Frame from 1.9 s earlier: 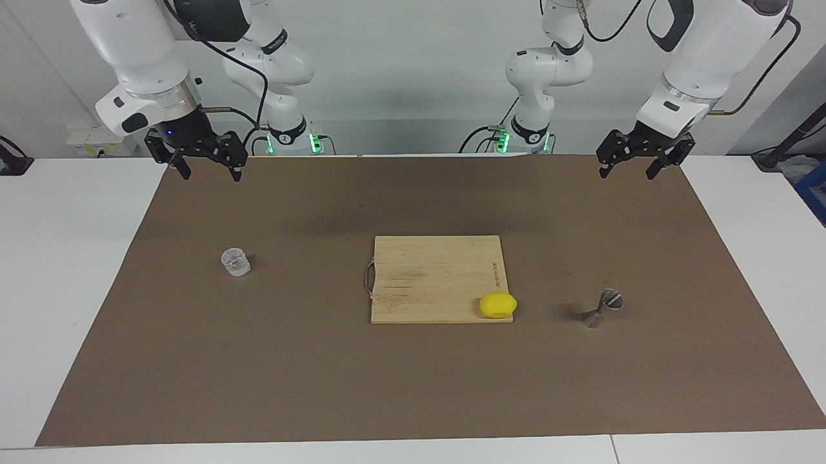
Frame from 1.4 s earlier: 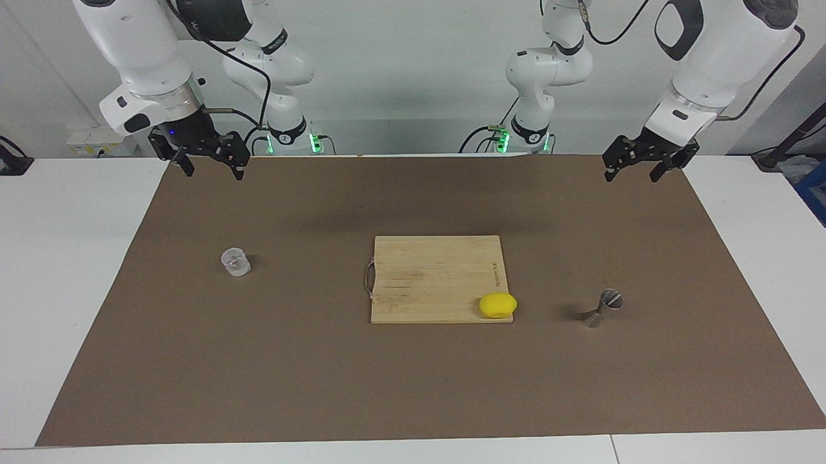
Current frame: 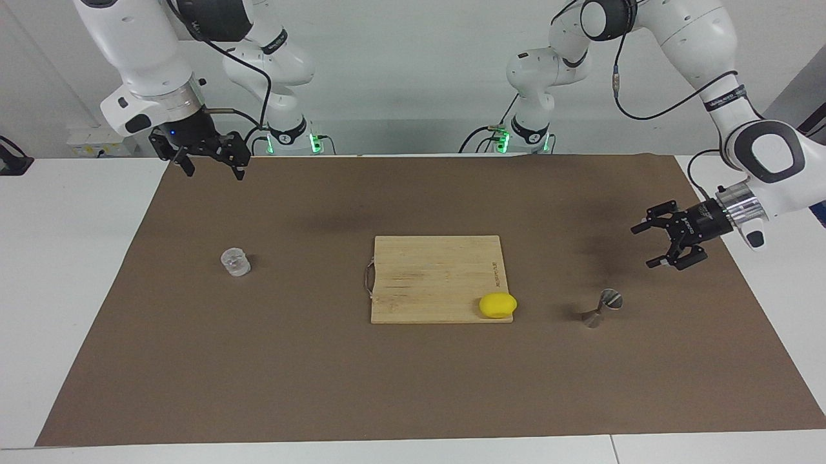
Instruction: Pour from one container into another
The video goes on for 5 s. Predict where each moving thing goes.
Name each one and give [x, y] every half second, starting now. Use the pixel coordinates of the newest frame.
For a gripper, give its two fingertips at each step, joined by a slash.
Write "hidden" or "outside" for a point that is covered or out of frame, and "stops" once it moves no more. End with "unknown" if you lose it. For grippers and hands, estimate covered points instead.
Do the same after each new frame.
metal jigger: [603, 308] [603, 308] [603, 308] [603, 308] [603, 308] [603, 308] [603, 308] [603, 308] [597, 309] [554, 303] [480, 292]
robot's left gripper: [650, 264]/[635, 233] [644, 287]/[617, 256] [637, 296]/[608, 265] [638, 307]/[607, 276] [638, 316]/[606, 285] [635, 317]/[603, 287] [629, 316]/[603, 292] [626, 315]/[604, 294] [622, 314]/[604, 297] [580, 309]/[564, 289] [478, 295]/[468, 274]

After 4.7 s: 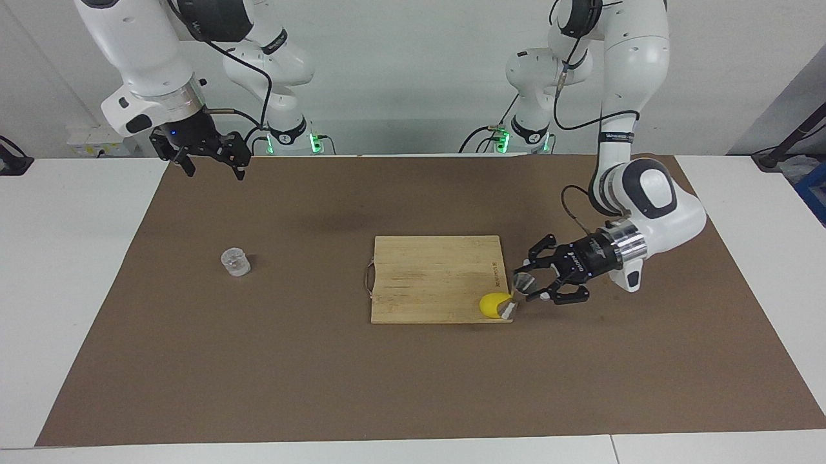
metal jigger: [516, 295] [447, 288] [409, 286] [404, 286] [402, 284] stops
robot's left gripper: [533, 298]/[521, 277] [441, 291]/[431, 270] [410, 291]/[399, 272] [403, 290]/[394, 271] [401, 288]/[392, 270] [410, 294]/[395, 265] [414, 286]/[398, 250] [448, 269]/[435, 234] [522, 280]/[510, 252] [584, 283]/[583, 259] [607, 245]/[628, 229]
robot's right gripper: [194, 173]/[240, 176] [194, 173]/[240, 176] [193, 173]/[239, 177] [192, 172]/[238, 176] [192, 170]/[235, 178] [200, 170]/[227, 192] [195, 195]/[195, 227] [198, 223]/[188, 257] [209, 236]/[197, 268] [224, 247]/[214, 277] [235, 249]/[226, 278]

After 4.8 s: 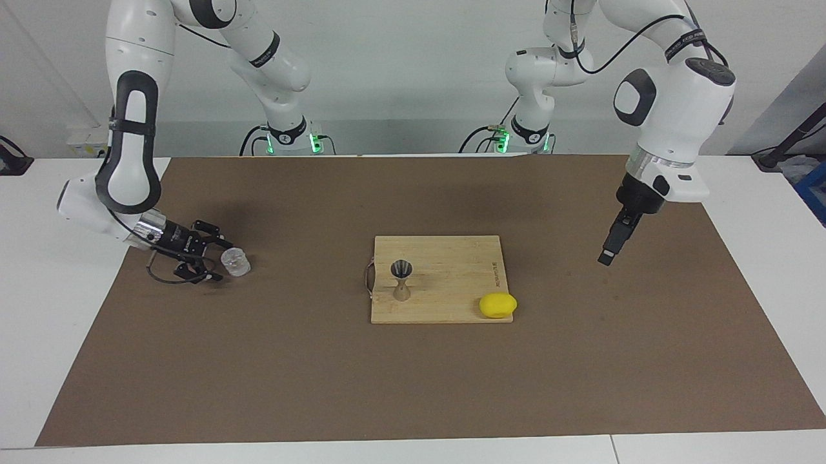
small clear cup: [235, 262] [235, 262] [235, 262] [235, 262] [234, 262] [264, 267] [303, 275] [336, 276] [357, 275] [370, 273] [377, 272]
robot's left gripper: [606, 261]/[618, 241] [602, 219]/[638, 214] [616, 175]/[658, 173] [614, 166]/[657, 165] stops
robot's right gripper: [231, 249]/[222, 278] [238, 249]/[229, 278] [243, 252]/[234, 281] [248, 256]/[241, 280] [244, 261]/[240, 277] [274, 266]/[268, 283] [317, 276]/[309, 294] [341, 278]/[335, 297] [364, 275]/[358, 294] [371, 276]/[366, 294] [377, 274]/[372, 292]

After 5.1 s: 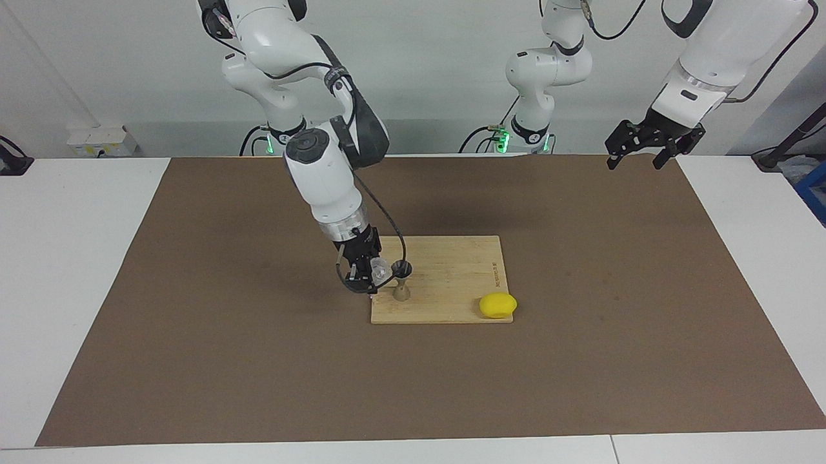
small clear cup: [378, 272] [382, 271] [382, 271] [382, 272] [380, 272] [379, 271] [380, 270] [382, 269] [382, 268] [370, 269] [334, 274]
robot's right gripper: [378, 274]/[373, 292] [379, 274]/[375, 291] [379, 274]/[377, 291] [382, 273]/[382, 289] [379, 274]/[381, 289] [379, 272]/[382, 288] [378, 272]/[381, 287] [381, 270]/[381, 286] [381, 269]/[379, 286] [372, 270]/[367, 288] [340, 274]/[334, 293]

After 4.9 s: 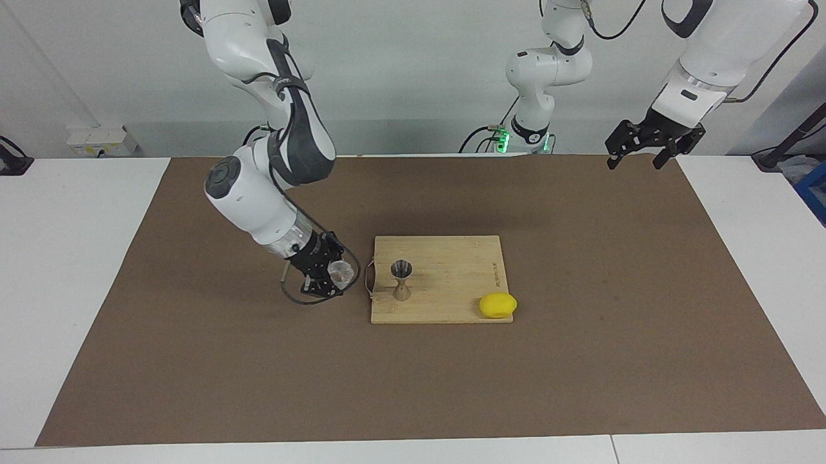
small clear cup: [341, 275] [282, 271] [240, 261] [232, 263] stops
robot's right gripper: [345, 274]/[340, 293] [294, 270]/[289, 289] [254, 260]/[249, 277] [246, 262]/[241, 278] [241, 255]/[232, 284] [217, 231]/[212, 259] [225, 223]/[247, 242] [223, 225]/[259, 234] [196, 199]/[238, 208] [191, 180]/[234, 189] [193, 182]/[236, 189]

